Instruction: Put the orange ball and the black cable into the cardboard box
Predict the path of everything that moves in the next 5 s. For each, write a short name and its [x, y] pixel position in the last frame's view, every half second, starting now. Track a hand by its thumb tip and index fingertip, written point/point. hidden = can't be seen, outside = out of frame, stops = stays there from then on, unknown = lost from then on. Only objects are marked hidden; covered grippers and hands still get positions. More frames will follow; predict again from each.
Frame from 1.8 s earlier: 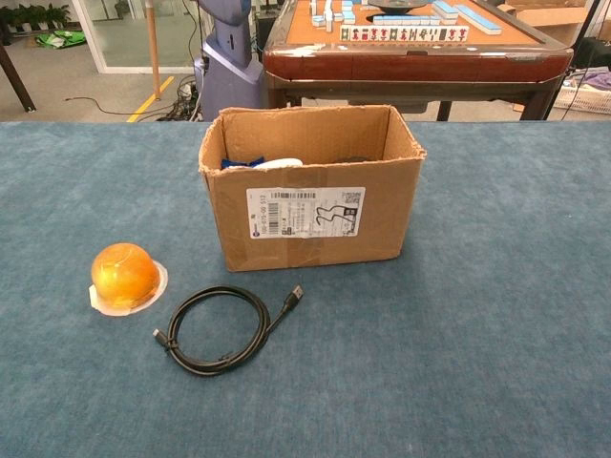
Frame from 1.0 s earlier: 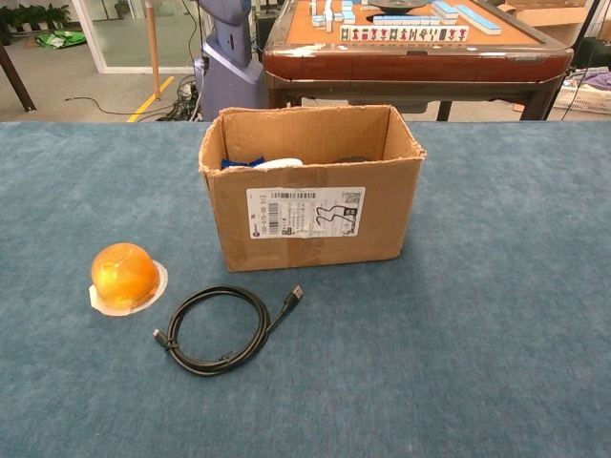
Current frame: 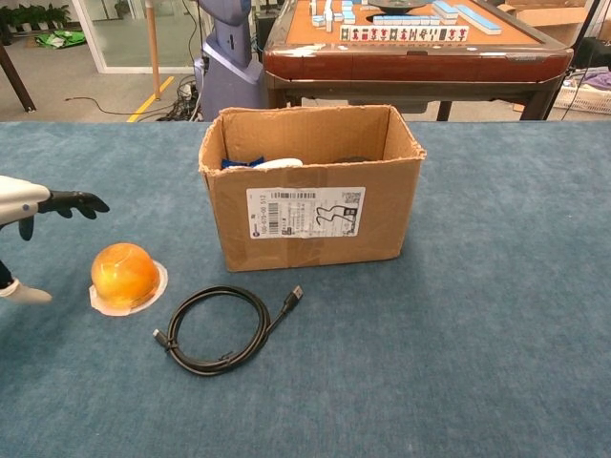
orange ball-shaped jelly cup: [127, 280] [127, 280] [125, 282] [123, 284] [120, 289] [115, 286] [94, 256] [63, 188] [127, 139] [211, 132] [274, 136]
five-fingered robot hand: [51, 299]/[108, 210] [91, 311]/[142, 233] [105, 306]/[138, 250] [103, 312]/[136, 257] [104, 317]/[133, 261] [100, 315]/[127, 256] [81, 289]/[109, 225] [53, 225]/[81, 154] [116, 177]/[142, 103] [200, 168]/[225, 93] [251, 159]/[281, 72]

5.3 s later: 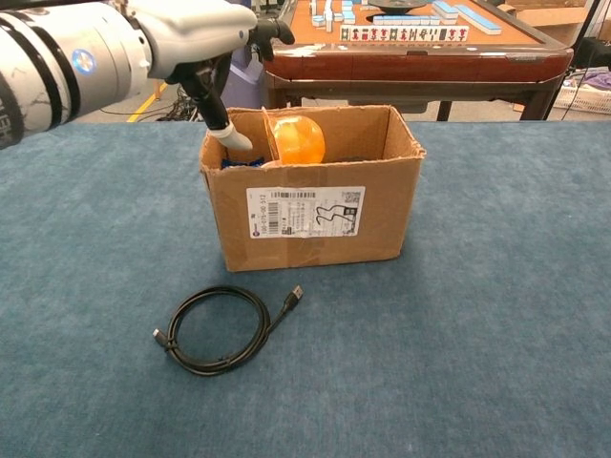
orange ball-shaped jelly cup: [292, 141] [271, 140] stops
coiled black USB cable: [221, 330] [221, 330] [221, 330] [221, 330] [221, 330] [221, 330] [221, 330] [221, 330] [221, 330] [219, 332] [203, 325]
five-fingered robot hand: [251, 147]/[291, 43] [193, 167]/[244, 66] [108, 230]/[167, 141] [31, 304]/[92, 228] [60, 370]/[131, 292] [91, 391]/[154, 327] [137, 368]/[172, 335] [156, 372]/[183, 343] [170, 373]/[190, 347] [170, 375]/[184, 352] [165, 365]/[170, 347]

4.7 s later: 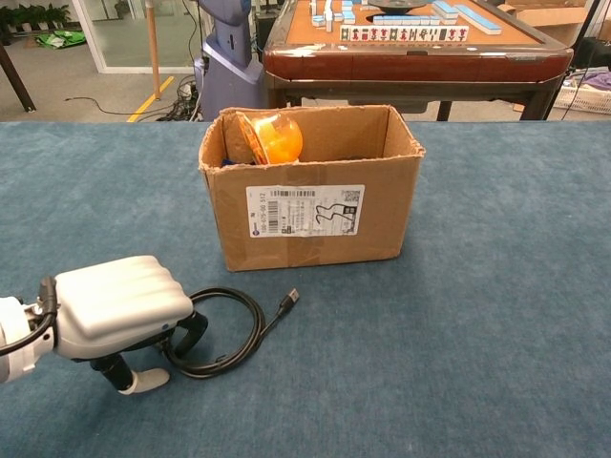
coiled black USB cable: [217, 333] [194, 319] [163, 296] [140, 217] [161, 127] [252, 111] [282, 112] [289, 129] [289, 149] [288, 156] [288, 156]
five-fingered robot hand: [169, 376]/[179, 354] [162, 358]/[164, 342] [134, 317]/[133, 300] [101, 224]/[98, 205] [119, 126]/[115, 105] [220, 105]/[217, 85] [261, 107]/[260, 86] [272, 115]/[285, 97] [251, 134]/[291, 78] [141, 158]/[190, 81] [45, 173]/[94, 101]

